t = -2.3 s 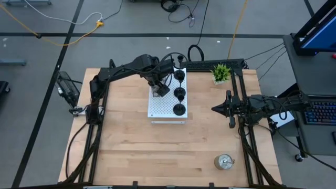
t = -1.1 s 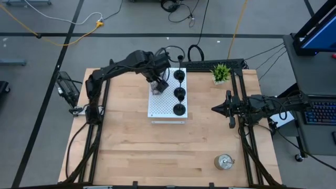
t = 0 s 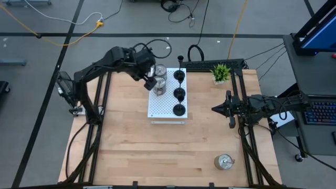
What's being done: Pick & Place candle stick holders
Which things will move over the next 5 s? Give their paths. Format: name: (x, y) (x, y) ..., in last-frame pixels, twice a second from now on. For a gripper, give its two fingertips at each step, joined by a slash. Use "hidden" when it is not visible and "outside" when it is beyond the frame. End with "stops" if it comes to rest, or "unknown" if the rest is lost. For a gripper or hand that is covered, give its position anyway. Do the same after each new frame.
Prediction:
robot's left gripper: (142, 74)/(152, 83) (131, 73)/(141, 83) (129, 80)/(137, 93) (142, 102)/(148, 116) (138, 103)/(142, 116) (129, 99)/(131, 111) (126, 98)/(129, 110) stops
robot's right gripper: (212, 109)/(212, 109) (211, 110)/(211, 110) (210, 113)/(210, 113) (210, 120)/(210, 120) (221, 131)/(221, 131) (227, 146)/(227, 144) (226, 153)/(230, 146) (226, 158)/(230, 149) (223, 160)/(230, 149) (224, 165)/(232, 153) (223, 165)/(231, 154)

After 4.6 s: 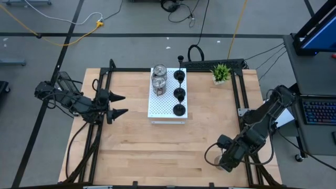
robot's right gripper: (224, 165)/(232, 153) (222, 166)/(230, 155) (222, 168)/(230, 157) (220, 167)/(228, 156) (220, 168)/(228, 157) (220, 169)/(228, 158) (220, 172)/(225, 160) (220, 172)/(225, 160) (220, 172)/(225, 159) (220, 172)/(225, 159) (222, 169)/(227, 156)

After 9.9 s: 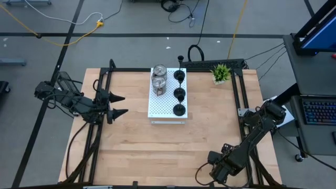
robot's right gripper: (220, 170)/(225, 156) (218, 175)/(221, 160) (218, 175)/(221, 159) (218, 180)/(220, 165) (219, 181)/(221, 166) (221, 182)/(223, 166) (222, 178)/(224, 162) (226, 178)/(227, 162) (225, 178)/(226, 163) stops

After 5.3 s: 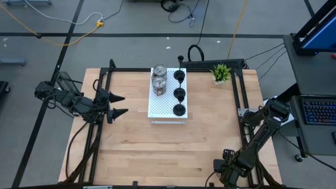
glass jar with metal lid: (224, 169) (224, 169) (224, 170) (223, 170) (222, 169) (210, 159) (195, 149) (175, 139) (174, 140) (174, 140) (173, 137)
robot's left gripper: (126, 99)/(129, 110) (126, 99)/(129, 110) (126, 99)/(129, 110) (126, 99)/(129, 110) (126, 99)/(129, 110) (127, 99)/(129, 109) (127, 99)/(129, 109) (143, 114)/(142, 126) (153, 119)/(153, 131) (160, 119)/(162, 134) (168, 125)/(168, 142)
robot's right gripper: (226, 181)/(226, 165) (225, 181)/(225, 165) (223, 180)/(224, 165) (223, 179)/(223, 165) (221, 176)/(222, 163) (215, 169)/(217, 156) (193, 153)/(196, 140) (177, 144)/(180, 131) (174, 146)/(175, 132) (176, 146)/(177, 132) (177, 142)/(178, 128)

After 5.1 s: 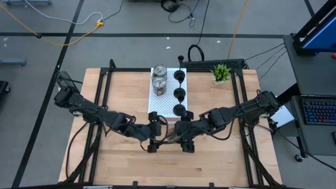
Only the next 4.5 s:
glass jar with metal lid: (173, 136) (167, 135) (167, 135) (167, 134) (167, 133) (168, 133) (168, 134) (168, 134) (168, 131) (168, 129)
robot's left gripper: (168, 125)/(168, 142) (170, 126)/(171, 142) (170, 129)/(169, 145) (170, 131)/(169, 146) (171, 127)/(171, 142) (171, 126)/(172, 142) (173, 129)/(174, 144) (173, 130)/(174, 144) (170, 129)/(171, 142) (167, 128)/(170, 141)
robot's right gripper: (177, 141)/(178, 127) (171, 142)/(171, 128) (169, 142)/(169, 128) (168, 142)/(168, 128) (168, 141)/(168, 127) (168, 141)/(168, 127) (169, 142)/(169, 128) (169, 143)/(169, 128) (169, 142)/(170, 126) (173, 136)/(175, 120)

